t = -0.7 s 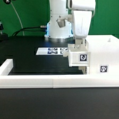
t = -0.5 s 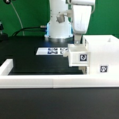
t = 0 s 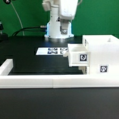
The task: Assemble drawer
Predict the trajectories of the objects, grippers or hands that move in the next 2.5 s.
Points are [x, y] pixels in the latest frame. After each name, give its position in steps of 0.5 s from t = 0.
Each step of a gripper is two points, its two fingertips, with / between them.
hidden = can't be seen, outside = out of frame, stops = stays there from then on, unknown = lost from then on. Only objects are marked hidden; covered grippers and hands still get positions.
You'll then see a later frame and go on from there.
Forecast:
white drawer with knob: [84, 55] [84, 55] [84, 55] [89, 55] [95, 55] [99, 55]
gripper: [64, 34]/[62, 32] [52, 43]/[51, 39] [59, 57]/[58, 51] [65, 58]/[65, 51] [71, 58]/[71, 51] [76, 57]/[77, 50]

